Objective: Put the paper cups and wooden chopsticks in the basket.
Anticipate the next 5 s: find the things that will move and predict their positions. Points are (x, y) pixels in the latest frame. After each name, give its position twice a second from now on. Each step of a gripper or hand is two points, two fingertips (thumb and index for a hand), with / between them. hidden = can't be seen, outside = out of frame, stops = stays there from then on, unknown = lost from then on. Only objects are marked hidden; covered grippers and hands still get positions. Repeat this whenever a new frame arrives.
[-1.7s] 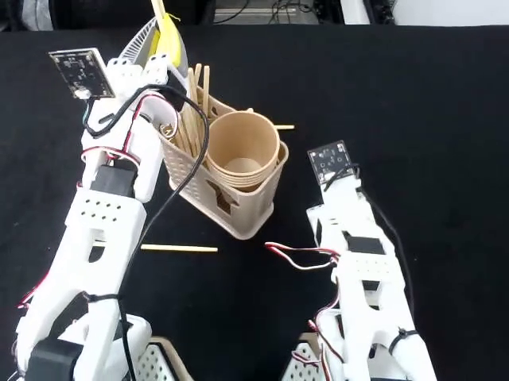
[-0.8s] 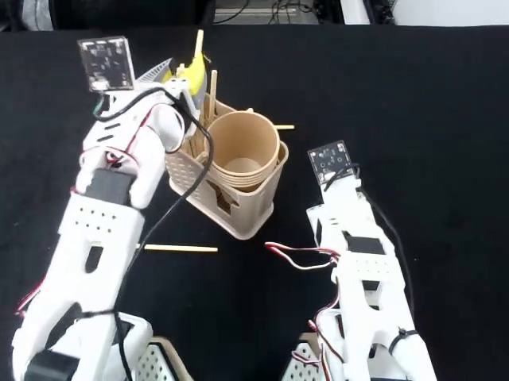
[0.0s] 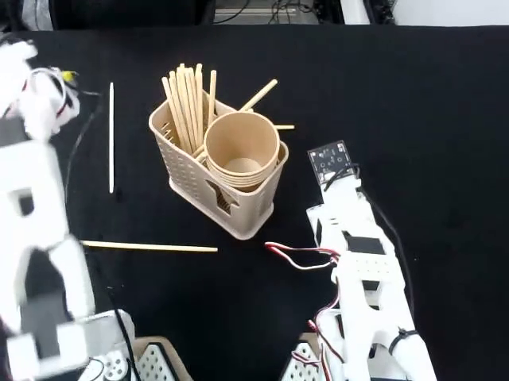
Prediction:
wooden chopstick: (111, 137) (111, 137) (111, 137) (109, 137) hidden hidden hidden (82, 160) (117, 129) (152, 97) (178, 90)
left gripper: (44, 79)/(72, 75) (86, 90)/(110, 83) (95, 100)/(116, 93) (101, 113)/(112, 110) (99, 121)/(108, 119) (93, 128)/(101, 126) (84, 134)/(92, 132) (75, 141)/(83, 138) (108, 112)/(118, 110) (141, 83)/(153, 81) (159, 69)/(181, 66)
hand on the left: outside (0, 379)/(16, 379) (5, 379)/(32, 370) outside outside outside outside outside outside outside outside

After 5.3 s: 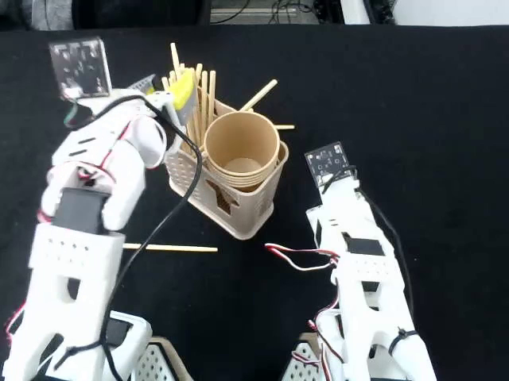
wooden chopstick: (143, 246) (143, 246) (143, 246) (143, 246) (143, 241) (143, 233) (143, 232) (143, 232) (136, 228) (118, 231) (97, 241)
left gripper: (155, 75)/(191, 69) (127, 181)/(154, 194) (154, 229)/(169, 249) (163, 248)/(175, 274) (152, 249)/(163, 279) (135, 243)/(143, 273) (90, 238)/(102, 263) (72, 234)/(84, 254) (70, 238)/(79, 252) (70, 235)/(80, 246) (70, 222)/(84, 235)

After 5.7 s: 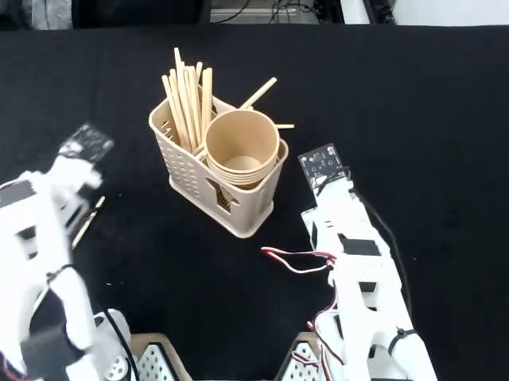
wooden chopstick: (67, 255) hidden hidden hidden (107, 74) (105, 52) (148, 89) (188, 127) stops
left gripper: (70, 205)/(89, 218) (93, 202)/(105, 209) (88, 200)/(97, 205) (75, 137)/(84, 139) (61, 35)/(72, 32) (43, 0)/(56, 0) (110, 33)/(121, 30) (136, 77)/(185, 73) (72, 117)/(123, 97) (107, 121)/(142, 105) (142, 125)/(161, 113)
right gripper: (321, 218)/(331, 216) (321, 218)/(331, 216) (321, 218)/(331, 216) (321, 218)/(331, 216) (321, 218)/(331, 216) (321, 218)/(331, 216) (321, 218)/(331, 216) (322, 218)/(332, 216) (344, 206)/(353, 206) (350, 200)/(359, 200) (355, 194)/(365, 194)

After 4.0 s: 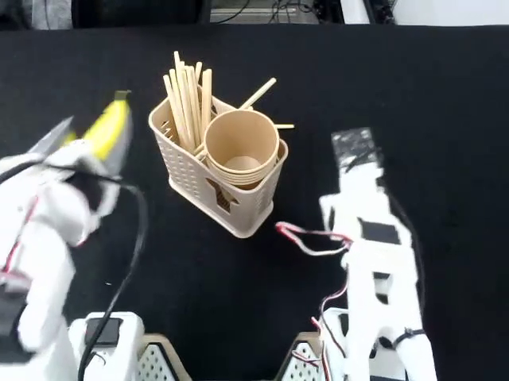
wooden chopstick: (196, 117) (196, 117) (195, 117) (177, 117) (151, 127) (128, 133) (106, 138) (87, 143) stops
wooden chopstick: (188, 113) (187, 113) (186, 113) (167, 115) (143, 125) (120, 131) (97, 137) (78, 141) stops
wooden chopstick: (188, 127) (187, 127) (186, 127) (167, 127) (136, 132) (113, 137) (90, 143) (71, 147) stops
beige plastic basket: (219, 164) (218, 164) (218, 164) (204, 161) (165, 156) (144, 162) (124, 169) (108, 175) stops
stack of brown paper cups: (242, 148) (241, 149) (240, 149) (225, 151) (194, 153) (171, 151) (147, 149) (129, 147) stops
left gripper: (72, 117)/(123, 97) (107, 121)/(142, 105) (142, 125)/(161, 113) (142, 127)/(151, 121) (99, 127)/(107, 124) (65, 146)/(99, 133) (31, 164)/(90, 143) (6, 183)/(76, 157) (24, 197)/(52, 184) (55, 196)/(66, 195) (59, 198)/(69, 198)
right gripper: (344, 206)/(353, 206) (350, 200)/(359, 200) (355, 194)/(365, 194) (355, 195)/(364, 195) (360, 196)/(370, 196) (334, 178)/(345, 171) (309, 159)/(320, 146) (285, 143)/(297, 123) (278, 139)/(287, 112) (302, 144)/(305, 116) (293, 141)/(294, 114)
hand on the right: outside outside outside outside outside outside outside outside outside (355, 379)/(344, 379) (328, 379)/(317, 379)

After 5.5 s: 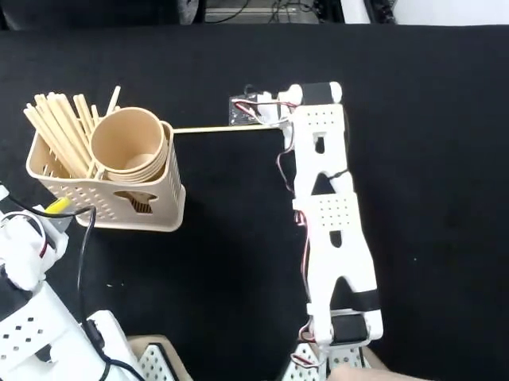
wooden chopstick: (228, 129) (228, 129) (227, 129) (227, 129) (227, 128) (233, 124) (262, 144) (278, 180) (294, 216) (301, 230) (301, 230)
right gripper: (289, 132)/(289, 110) (288, 128)/(288, 108) (284, 126)/(284, 106) (278, 127)/(278, 108) (278, 127)/(278, 114) (285, 129)/(286, 123) (315, 154)/(318, 147) (329, 187)/(336, 173) (343, 220)/(355, 199) (314, 228)/(327, 205) (256, 218)/(268, 197)
hand on the right: (334, 379)/(323, 379) (327, 379)/(317, 379) (319, 379)/(309, 378) (312, 379)/(301, 377) (316, 379)/(306, 379) (334, 379)/(324, 379) outside outside outside outside outside

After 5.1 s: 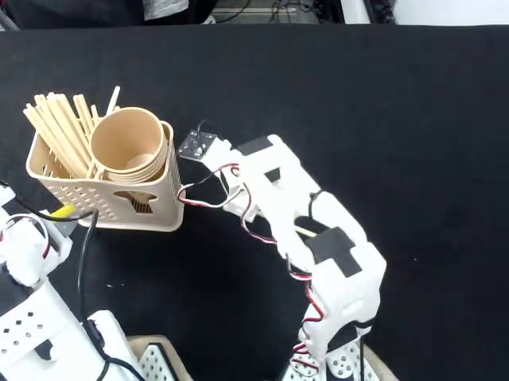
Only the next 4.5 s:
wooden chopstick: (301, 230) (301, 230) (310, 225) (299, 183) (239, 118) (125, 98) (73, 112) (76, 132) (79, 139) (79, 139)
left gripper: (66, 204)/(76, 206) (66, 205)/(76, 207) (66, 205)/(76, 207) (63, 203)/(72, 204) (37, 215)/(44, 211) (28, 227)/(34, 221) stops
right gripper: (240, 216)/(253, 195) (244, 212)/(250, 203) (255, 193)/(260, 187) (251, 156)/(258, 149) (235, 99)/(249, 89) (110, 70)/(122, 58) (36, 77)/(46, 65) (41, 95)/(85, 52) (104, 96)/(137, 57) (247, 106)/(257, 98)

